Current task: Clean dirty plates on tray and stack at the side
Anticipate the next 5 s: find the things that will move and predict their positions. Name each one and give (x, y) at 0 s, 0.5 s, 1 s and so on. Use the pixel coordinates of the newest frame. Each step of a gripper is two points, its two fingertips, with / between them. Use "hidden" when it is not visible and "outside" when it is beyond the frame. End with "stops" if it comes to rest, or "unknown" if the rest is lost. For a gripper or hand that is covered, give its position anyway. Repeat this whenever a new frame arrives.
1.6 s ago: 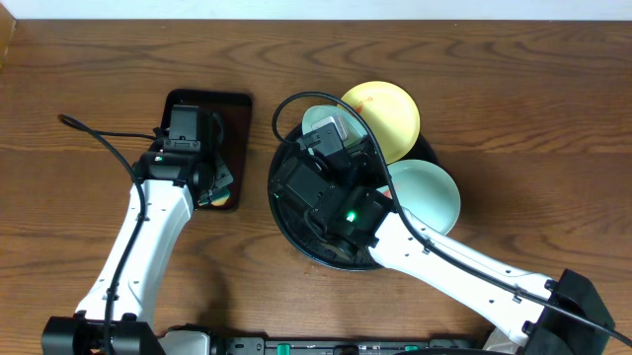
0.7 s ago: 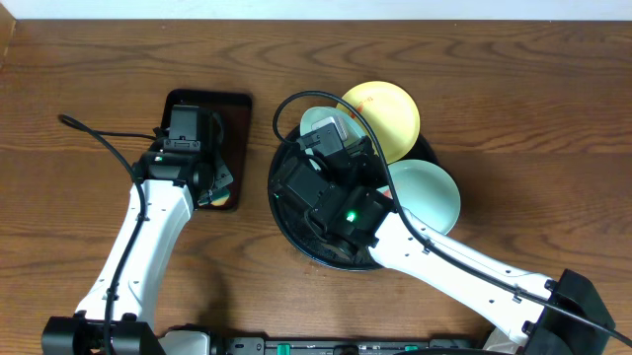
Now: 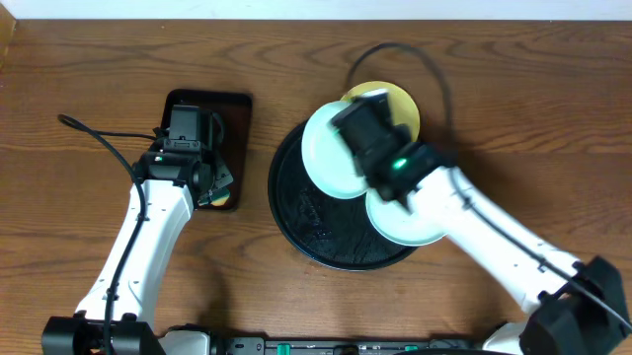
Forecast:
pale green plate: (348, 149) (434, 131) (503, 120) (501, 132) (499, 141) stops
yellow plate: (376, 123) (376, 123) (376, 123) (376, 123) (376, 123) (371, 123) (348, 130) (331, 166) (323, 182) (321, 184) (320, 186)
green and yellow sponge: (216, 194) (216, 194) (216, 194) (216, 194) (216, 194) (216, 194) (218, 194) (225, 191) (242, 190) (266, 189) (290, 189)
robot's left gripper: (211, 166)/(214, 164) (211, 166)/(214, 164) (211, 166)/(214, 164) (211, 166)/(214, 164) (211, 165)/(214, 164) (211, 165)/(214, 164) (211, 165)/(214, 163) (213, 164)/(217, 162) (255, 158)/(258, 158) (296, 162)/(299, 161) (307, 159)/(311, 159)
robot's right gripper: (384, 136)/(384, 136) (487, 112)/(487, 112) (542, 145)/(544, 147) (496, 118)/(512, 133) (420, 120)/(441, 126) (406, 137)/(416, 142) (381, 136)/(381, 136) (363, 174)/(363, 174) (366, 184)/(366, 184) (360, 180)/(360, 180) (358, 178)/(358, 178)

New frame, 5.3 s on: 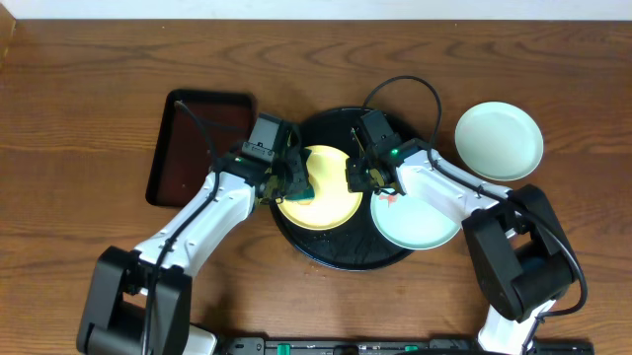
green and yellow sponge: (299, 191) (311, 191) (315, 195) (298, 186) (303, 181) (305, 193) (302, 182) (298, 191) (284, 199) (249, 181) (207, 177)
robot's left gripper: (309, 168)/(312, 167) (316, 165)/(319, 164) (326, 177)/(329, 176) (291, 173)/(294, 173) (308, 159)/(311, 158) (307, 176)/(309, 175) (288, 163)/(291, 162) (328, 179)/(331, 177) (284, 185)/(287, 183) (249, 148)/(252, 147) (186, 151)/(189, 149)

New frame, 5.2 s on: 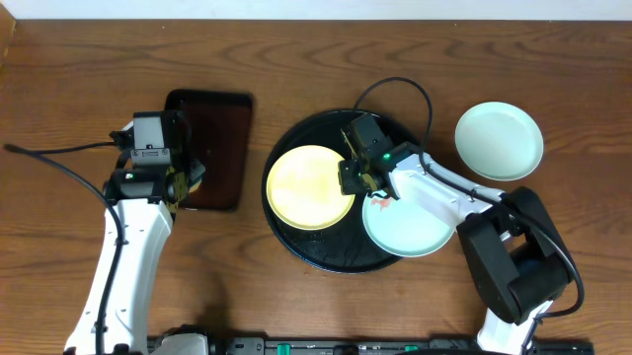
yellow plate: (311, 187) (315, 170) (355, 135) (350, 116) (358, 115) (372, 115) (398, 115) (478, 118) (503, 133) (500, 140) (500, 140)
green and yellow sponge: (189, 179) (199, 175) (202, 172) stops
robot's left gripper: (177, 153)/(180, 151) (186, 150)/(189, 148) (190, 146)/(193, 144) (195, 144)/(197, 142) stops
robot's right gripper: (351, 179)/(351, 179) (358, 153)/(358, 153) (401, 121)/(401, 121) (385, 109)/(385, 109) (379, 106)/(379, 106) (380, 108)/(380, 108) (445, 115)/(445, 115) (547, 131)/(547, 131) (539, 148)/(548, 158) (507, 146)/(534, 170) (454, 205)/(480, 219)

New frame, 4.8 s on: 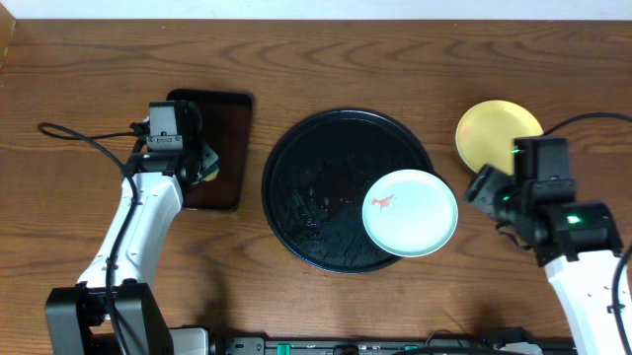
mint green plate: (410, 213) (407, 211) (403, 209) (394, 206) (360, 193) (345, 187) (344, 187) (328, 182) stops
green and yellow sponge: (205, 171) (205, 171) (205, 171) (205, 171) (205, 171) (205, 171) (205, 171) (226, 170) (277, 179) (313, 184) (316, 192)
round black tray: (349, 190) (348, 190) (347, 190) (347, 189) (347, 189) (347, 189) (345, 190) (331, 185) stops
robot's left gripper: (196, 144)/(199, 141) (196, 144)/(199, 142) (196, 144)/(199, 142) (196, 144)/(199, 142) (196, 144)/(199, 142) (196, 144)/(199, 142) (196, 144)/(199, 142) (221, 143)/(223, 141) (285, 155)/(288, 154) (323, 160)/(325, 159) (320, 172)/(323, 171)
robot's right gripper: (472, 185)/(504, 204) (444, 226)/(469, 242) (436, 230)/(449, 240) (437, 222)/(437, 222) (411, 190)/(411, 190) (386, 190)/(386, 190) (385, 187)/(385, 187) (369, 181)/(369, 181) stops

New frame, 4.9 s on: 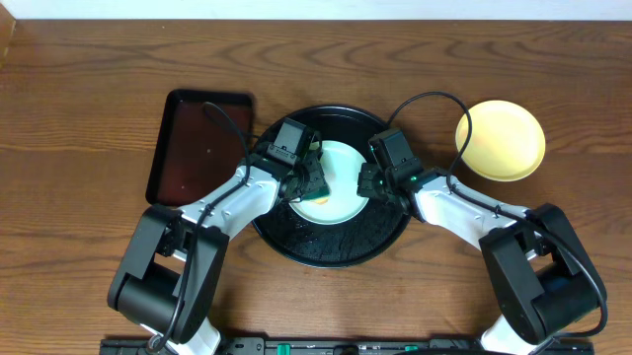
green and yellow sponge: (315, 192) (321, 193) (327, 193) (328, 196) (322, 197) (311, 194) (301, 183) (279, 161) (302, 179) stops
robot's left gripper: (322, 171)/(325, 170) (300, 168)/(303, 168) (323, 157)/(326, 157) (332, 180)/(335, 179) (325, 178)/(328, 177) (309, 175)/(312, 174) (295, 160)/(298, 160) (277, 129)/(280, 128) (308, 157)/(311, 156) (306, 157)/(309, 157) (291, 143)/(294, 143)

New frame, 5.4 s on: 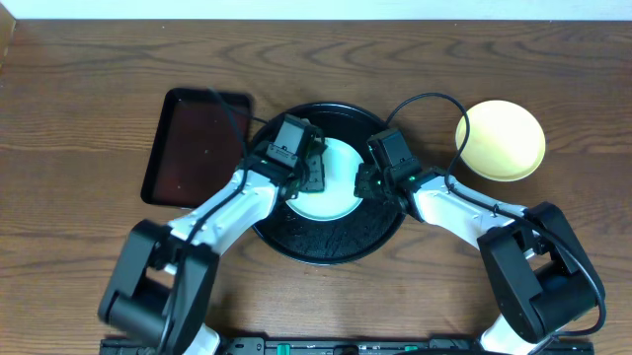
mint green plate: (323, 179) (323, 179) (327, 183) (356, 167) (369, 124) (390, 97) (443, 102) (511, 112) (505, 134) (500, 139) (500, 139)
green and yellow sponge: (311, 183) (298, 185) (275, 179) (239, 176) (212, 179) (214, 181) (214, 184) (214, 184) (216, 180) (216, 175) (214, 174)
robot's left gripper: (321, 160)/(324, 160) (295, 164)/(298, 164) (264, 152)/(267, 152) (226, 149)/(229, 148) (203, 151)/(206, 149) (205, 152)/(208, 150) (206, 156)/(209, 154) (206, 155)/(209, 153) (210, 158)/(213, 157) (209, 129)/(211, 127) (194, 143)/(220, 131)
robot's right gripper: (365, 182)/(365, 182) (365, 182)/(365, 182) (370, 187)/(370, 187) (403, 167)/(403, 167) (418, 105)/(418, 105) (404, 90)/(404, 90) (460, 105)/(460, 105) (554, 135)/(554, 135) (537, 141)/(555, 162) (504, 126)/(532, 154) (444, 134)/(485, 146)

